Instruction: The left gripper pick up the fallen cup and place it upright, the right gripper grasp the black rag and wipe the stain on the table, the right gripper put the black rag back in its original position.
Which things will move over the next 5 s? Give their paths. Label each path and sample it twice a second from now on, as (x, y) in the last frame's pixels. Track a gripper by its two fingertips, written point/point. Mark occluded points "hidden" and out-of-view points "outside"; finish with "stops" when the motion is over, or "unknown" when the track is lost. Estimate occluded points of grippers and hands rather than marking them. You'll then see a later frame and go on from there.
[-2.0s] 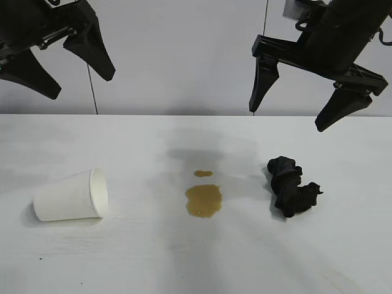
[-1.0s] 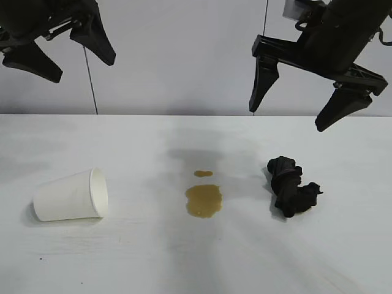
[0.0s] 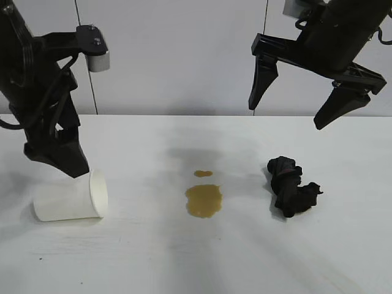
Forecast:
white paper cup: (72, 196) (72, 196) (83, 179) (102, 148) (110, 113) (95, 126) (84, 158) (78, 176) stops
black rag: (292, 187) (292, 187) (292, 187) (292, 187) (292, 187) (292, 187) (292, 187) (292, 187) (292, 187) (292, 187) (275, 182)
robot's left gripper: (81, 144)/(85, 173) (82, 179)/(85, 209) (85, 195)/(88, 220) (96, 184)/(97, 206) (122, 111)/(128, 124) (89, 125)/(93, 136) (87, 161)/(91, 172) (86, 156)/(92, 171) (40, 90)/(66, 85) (35, 107)/(72, 94) (36, 117)/(73, 103)
robot's right gripper: (265, 113)/(306, 125) (265, 113)/(306, 125) (265, 113)/(306, 125) (265, 113)/(306, 125) (265, 113)/(306, 125) (265, 113)/(306, 125) (265, 113)/(306, 125) (265, 113)/(306, 125) (264, 111)/(304, 122) (273, 119)/(313, 126) (272, 179)/(309, 183)

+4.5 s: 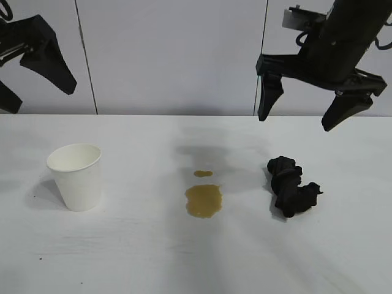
black rag: (292, 187) (275, 182) (258, 177) (213, 171) (219, 171) (227, 172) (197, 197) (206, 217) (205, 207) (186, 204) (180, 210)
robot's left gripper: (35, 108)/(72, 95) (36, 117)/(73, 103) (36, 117)/(73, 103) (36, 118)/(73, 104) (36, 118)/(73, 104) (36, 118)/(73, 105) (36, 118)/(73, 104) (36, 117)/(73, 103) (35, 117)/(72, 104) (35, 117)/(72, 104) (35, 120)/(72, 107)
robot's right gripper: (273, 122)/(314, 128) (272, 181)/(309, 185) (284, 186)/(291, 187) (213, 158)/(219, 159) (202, 190)/(208, 190) (224, 166)/(230, 166) (189, 191)/(195, 190) (197, 209)/(203, 207) (234, 180)/(240, 180) (199, 172)/(205, 172) (170, 200)/(176, 200)

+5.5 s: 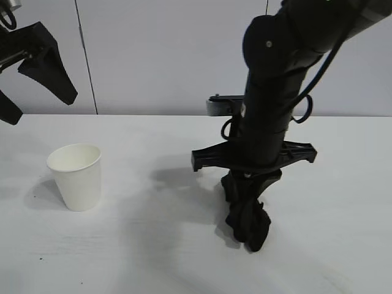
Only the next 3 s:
black rag: (246, 211) (263, 205) stops
robot's left gripper: (35, 121)/(72, 107) (39, 120)/(76, 104) (44, 118)/(81, 99) (45, 116)/(81, 97) (45, 115)/(82, 96) (71, 130)/(107, 109) (88, 119)/(123, 97)
robot's right gripper: (236, 201)/(243, 200) (248, 181)/(288, 183) (278, 121)/(320, 131) (267, 119)/(308, 132) stops

